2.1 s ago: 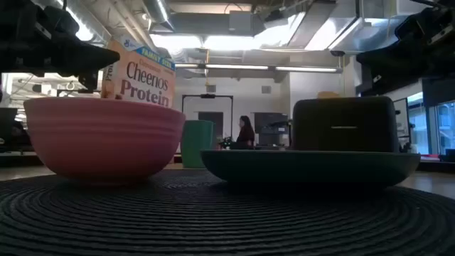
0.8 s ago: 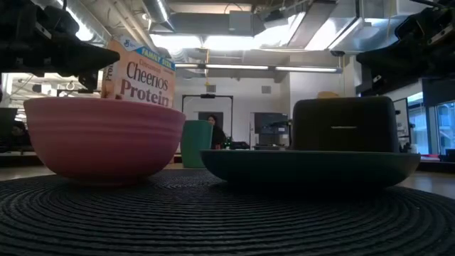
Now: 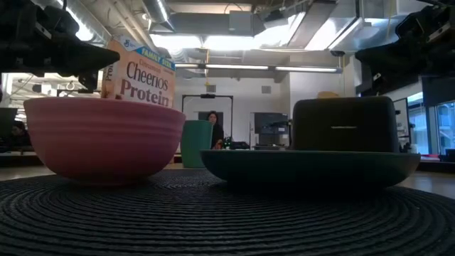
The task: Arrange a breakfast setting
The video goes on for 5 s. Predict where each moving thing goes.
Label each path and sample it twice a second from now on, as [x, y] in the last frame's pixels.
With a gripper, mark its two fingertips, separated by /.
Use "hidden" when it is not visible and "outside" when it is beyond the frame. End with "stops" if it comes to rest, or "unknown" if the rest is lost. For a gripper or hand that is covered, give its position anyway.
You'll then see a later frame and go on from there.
Cheerios Protein cereal box: [136, 105] [136, 105] [136, 105] [136, 105] [136, 105] [145, 106] [155, 108] [168, 78] [194, 18] [208, 5] [212, 3]
robot's left gripper: [119, 56]/[119, 56] [119, 51]/[119, 51] [109, 3]/[109, 3] [95, 57]/[96, 53] [94, 92]/[107, 88] [115, 96]/[127, 97] [136, 108]/[140, 109] [151, 76]/[151, 76] outside outside outside
robot's right gripper: [354, 55]/[354, 55] [345, 57]/[345, 57] [350, 37]/[347, 47] [347, 36]/[342, 62] [347, 34]/[341, 63] [348, 32]/[341, 62] [349, 29]/[341, 60] [347, 10]/[339, 41] outside outside outside

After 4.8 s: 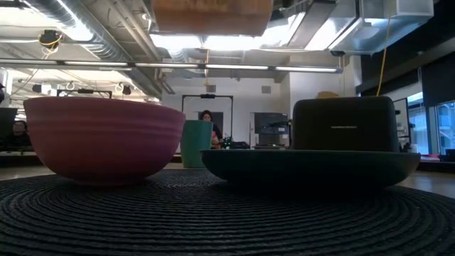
Cheerios Protein cereal box: [212, 3] hidden hidden hidden hidden [141, 4] [149, 9] [141, 15] [102, 29] [90, 37] [90, 36]
robot's left gripper: outside outside outside outside outside outside [125, 8]/[114, 11] [122, 15]/[111, 18] [98, 45]/[86, 47] [109, 40]/[97, 44] [117, 27]/[107, 33]

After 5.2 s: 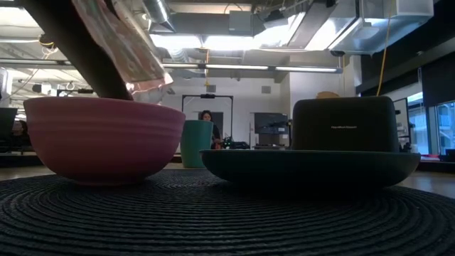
Cheerios Protein cereal box: [91, 34] [92, 32] [90, 34] [94, 33] [107, 23] [104, 25] [103, 25] [99, 27] [97, 30] [96, 33] [100, 30]
robot's left gripper: [120, 21]/[111, 27] [123, 11]/[114, 18] [127, 6]/[118, 14] [130, 2]/[121, 10] outside/[122, 3] outside/[123, 4] outside/[122, 4] [124, 2]/[115, 10] [127, 0]/[118, 8] [130, 0]/[121, 8] [131, 0]/[122, 8]

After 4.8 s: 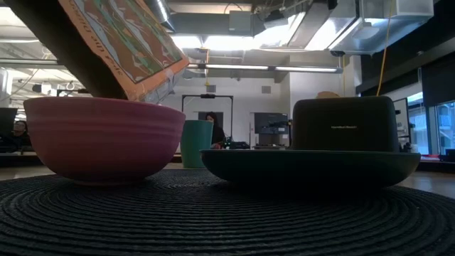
Cheerios Protein cereal box: [97, 33] [104, 26] [106, 22] [104, 24] [106, 23] [107, 20] [107, 16] [117, 18] [129, 19] [133, 16] [135, 11]
robot's left gripper: [131, 0]/[121, 7] outside/[123, 4] outside outside outside outside outside/[123, 1] [125, 1]/[115, 9] [123, 5]/[113, 12] [114, 9]/[104, 16] [105, 12]/[95, 17]

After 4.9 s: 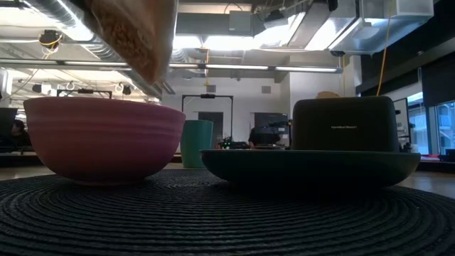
Cheerios Protein cereal box: [134, 13] [142, 4] [152, 3] [144, 40] [127, 82] [120, 102] [123, 103] stops
robot's left gripper: [108, 12]/[97, 17] outside outside [121, 80]/[128, 79] [98, 129]/[106, 129] [90, 144]/[101, 144] [98, 126]/[115, 127] [103, 83]/[120, 79] [107, 35]/[120, 21] outside outside
robot's right gripper: outside outside outside outside outside outside outside outside outside/[295, 11] [295, 21]/[301, 31] [305, 66]/[311, 72]

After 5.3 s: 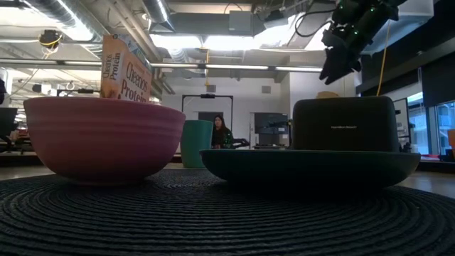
bagel half: [328, 110] [328, 110] [328, 108] [321, 85] [304, 32] hidden hidden hidden [279, 110] [275, 144] hidden
robot's left gripper: outside [229, 20]/[238, 0] [227, 29]/[240, 13] [232, 27]/[248, 9] [252, 6]/outside outside outside [256, 3]/[256, 3] [261, 82]/[261, 81] [257, 131]/[258, 129] [246, 129]/[255, 118]
robot's right gripper: [320, 79]/[325, 83] [321, 88]/[324, 91] [322, 98]/[324, 98] [320, 73]/[321, 73] [304, 7]/[304, 7] outside outside outside outside outside outside/[308, 10]

